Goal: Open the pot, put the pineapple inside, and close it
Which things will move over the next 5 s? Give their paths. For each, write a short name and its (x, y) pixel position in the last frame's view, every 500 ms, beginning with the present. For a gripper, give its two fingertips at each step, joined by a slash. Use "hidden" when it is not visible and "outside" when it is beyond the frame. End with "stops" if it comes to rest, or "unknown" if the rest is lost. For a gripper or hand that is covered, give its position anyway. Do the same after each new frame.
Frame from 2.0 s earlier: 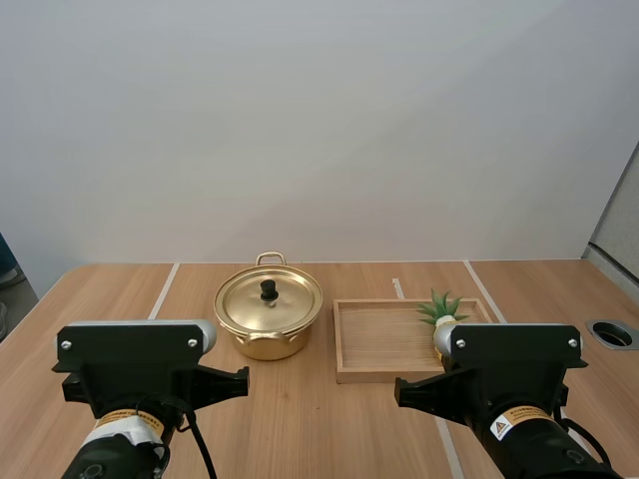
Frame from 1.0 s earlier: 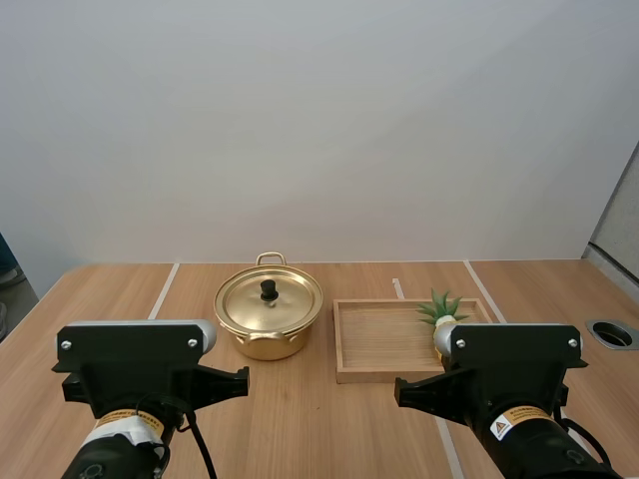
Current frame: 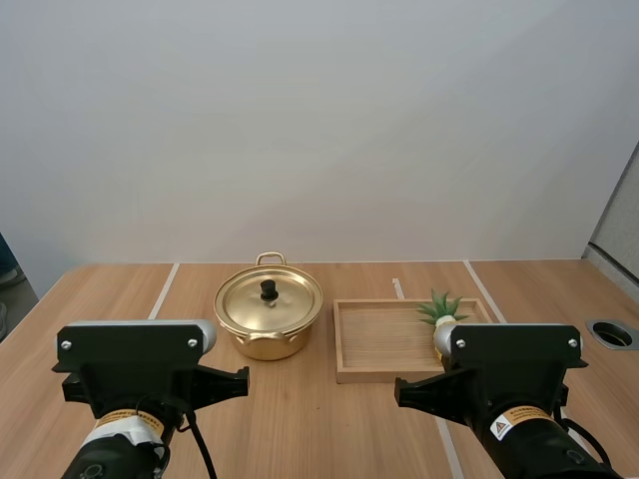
robot's left gripper: (184, 340)/(184, 340) (184, 340)/(184, 340) (184, 340)/(184, 340) (184, 340)/(184, 340) (184, 340)/(184, 340) (174, 267)/(174, 267) (153, 193)/(153, 193) (80, 28)/(80, 28) outside (196, 60)/(196, 60) (229, 134)/(229, 134)
robot's right gripper: (450, 359)/(450, 359) (450, 359)/(450, 359) (450, 359)/(450, 359) (450, 359)/(450, 359) (448, 359)/(448, 359) (472, 287)/(472, 287) (505, 175)/(505, 175) (562, 44)/(562, 44) (534, 33)/(534, 33) (529, 89)/(529, 89) (524, 103)/(524, 103)

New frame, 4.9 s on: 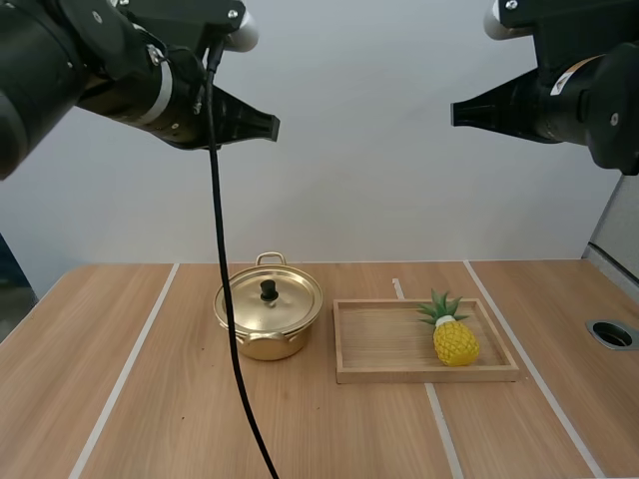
gold pot lid with black knob: (269, 298) (269, 298) (269, 298) (269, 298) (269, 298) (269, 298) (269, 298) (269, 298) (269, 284) (270, 247) (259, 137)
robot's left gripper: (229, 132)/(229, 132) (211, 122)/(260, 130) (210, 118)/(267, 128) (240, 186)/(287, 193) (244, 241)/(287, 249) (251, 273)/(290, 281) (252, 284)/(290, 291) (253, 289)/(291, 296) (265, 292)/(279, 295) (266, 258)/(280, 261) (256, 132)/(274, 136)
robot's right gripper: (524, 103)/(524, 103) (524, 113)/(524, 113) (523, 123)/(523, 123) (522, 136)/(522, 136) (521, 144)/(521, 144) (521, 148)/(521, 148) (521, 151)/(521, 151) (521, 154)/(521, 154) (521, 155)/(521, 155) (521, 156)/(521, 156) (521, 163)/(521, 163)

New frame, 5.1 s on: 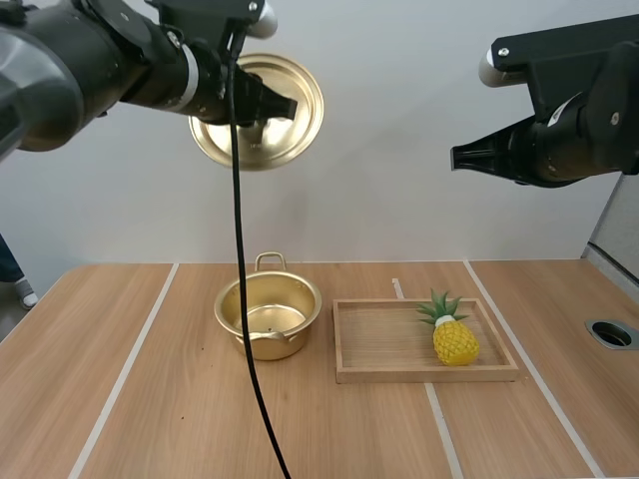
gold pot lid with black knob: (257, 112) (194, 2) (179, 1) (173, 1) stops
yellow toy pineapple: (451, 333) (451, 333) (451, 333) (451, 333) (451, 333) (451, 333) (451, 333) (451, 333) (451, 333) (451, 319) (450, 296)
robot's left gripper: (247, 101)/(267, 105) outside outside stops
robot's right gripper: (521, 163)/(521, 163) (521, 167)/(521, 167) (519, 175)/(519, 175) (498, 222)/(498, 222) (482, 234)/(503, 231) (460, 244)/(518, 236) (446, 316)/(497, 306) (438, 330)/(486, 321) (434, 343)/(479, 332) (433, 347)/(473, 337) (431, 342)/(471, 333)

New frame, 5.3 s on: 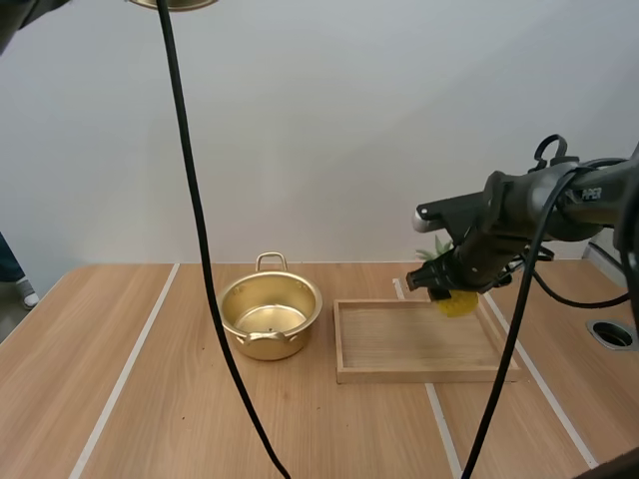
yellow toy pineapple: (449, 281) (461, 178) (450, 128) (404, 142) (336, 175) (283, 219) (268, 267) (270, 294) (271, 305) (272, 306) (273, 312)
robot's right gripper: (432, 292)/(473, 284) (436, 173)/(487, 170) (425, 145)/(478, 142) (381, 161)/(428, 156) (324, 179)/(368, 166) (267, 237)/(305, 217) (255, 287)/(289, 268) (260, 317)/(292, 298) (263, 333)/(294, 313) stops

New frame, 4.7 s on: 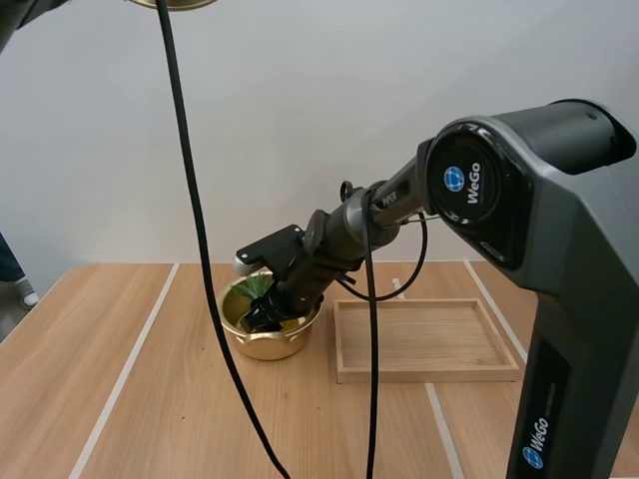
gold pot lid with black knob: (173, 1) (173, 1) (173, 1) (173, 1) (173, 1) (173, 1) (187, 12) (211, 31) (232, 65) (241, 159) (250, 253)
robot's left gripper: outside outside outside outside outside outside outside outside (237, 72)/(258, 79) (260, 187)/(277, 191) (248, 254)/(264, 260)
robot's right gripper: (262, 332)/(294, 313) (254, 325)/(289, 305) (231, 236)/(271, 219) (324, 151)/(351, 146) (415, 80)/(443, 76) (470, 68)/(470, 68) (468, 82)/(468, 82) (464, 102)/(464, 102) stops

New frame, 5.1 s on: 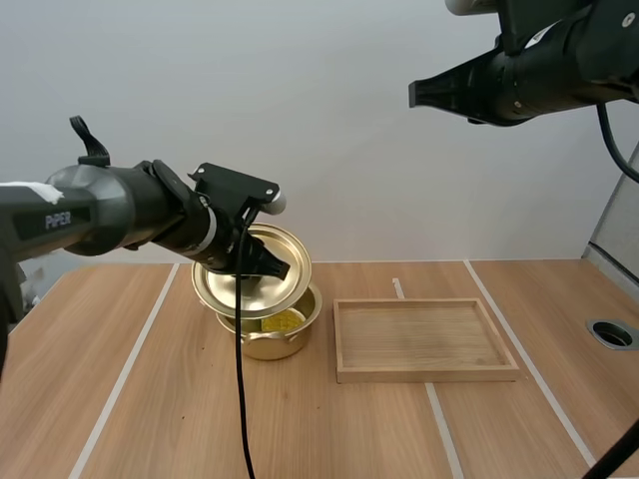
gold pot lid with black knob: (252, 271) (258, 290) (263, 293) (266, 295) stops
robot's left gripper: (247, 261)/(263, 267) (252, 279)/(267, 285) (260, 284)/(274, 291) (262, 288)/(276, 294) (265, 296)/(279, 301) (263, 294)/(278, 300) (252, 265)/(289, 277) (223, 147)/(271, 164) (125, 4)/(203, 37) outside outside

